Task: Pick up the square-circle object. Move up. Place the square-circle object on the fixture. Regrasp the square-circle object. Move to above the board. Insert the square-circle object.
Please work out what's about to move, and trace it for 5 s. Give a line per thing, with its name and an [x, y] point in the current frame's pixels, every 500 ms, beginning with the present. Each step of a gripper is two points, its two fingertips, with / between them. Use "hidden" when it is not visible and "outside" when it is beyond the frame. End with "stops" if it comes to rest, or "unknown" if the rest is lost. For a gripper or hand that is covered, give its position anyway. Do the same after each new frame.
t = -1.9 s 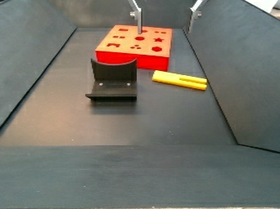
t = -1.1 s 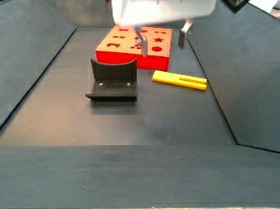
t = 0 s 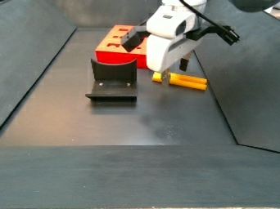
yellow two-pronged square-circle peg: [179, 80] [179, 80] [179, 80] [179, 79] [179, 73] [180, 64] [183, 48] [189, 24] [184, 17] [165, 17] [146, 17]
gripper: [166, 84]/[181, 71] [168, 88]/[181, 75] [173, 85]/[179, 79] [172, 82]/[178, 76] [171, 80]/[177, 75] [174, 67]/[180, 62] [176, 51]/[183, 46] [180, 28]/[188, 24] [173, 19]/[184, 16] [153, 17]/[168, 16] [134, 17]/[151, 18]

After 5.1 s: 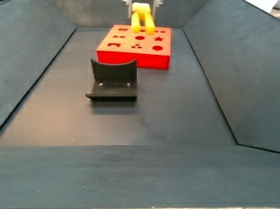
yellow two-pronged square-circle peg: [142, 17] [128, 19] [115, 21] [113, 25] [115, 45] [115, 66] stops
gripper: [131, 17]/[148, 19] [117, 21]/[134, 23] [105, 20]/[122, 21] [103, 18]/[120, 19] [106, 39]/[122, 38] [106, 64]/[120, 64] [106, 66]/[120, 66] [95, 56]/[127, 55] [90, 32]/[126, 31] [106, 30]/[142, 29] [127, 30]/[163, 30]

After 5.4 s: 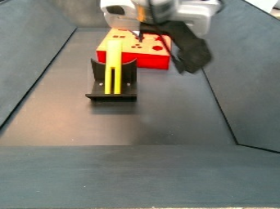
yellow two-pronged square-circle peg: [113, 67] [113, 67] [113, 67] [113, 67] [113, 67] [113, 67] [113, 67] [113, 67] [113, 67] [112, 63] [103, 48]
gripper: [142, 40]/[174, 43] [145, 40]/[172, 46] [148, 42]/[168, 49] [150, 43]/[163, 49] [153, 45]/[158, 47] [150, 45]/[152, 46] [139, 46]/[139, 47] [129, 46]/[127, 47] [121, 46]/[117, 47] [116, 47]/[111, 47] [105, 34]/[102, 32]

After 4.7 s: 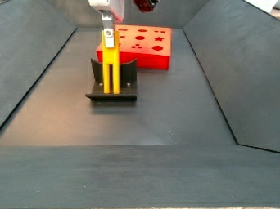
yellow two-pronged square-circle peg: [111, 62] [98, 39] [83, 14] [79, 1] [96, 0] hidden hidden hidden hidden [155, 0] [155, 0]
gripper: [112, 47]/[110, 47] [99, 23]/[95, 20] outside outside outside outside outside outside outside outside outside

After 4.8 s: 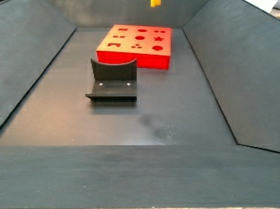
yellow two-pronged square-circle peg: [156, 0] [154, 0] [154, 0] [159, 0] [163, 1] [164, 5] [164, 9] [164, 9] [162, 13] [162, 16] [163, 19]
gripper: outside outside outside outside outside outside outside outside outside [163, 5]/[162, 8] [164, 9]/[163, 13]

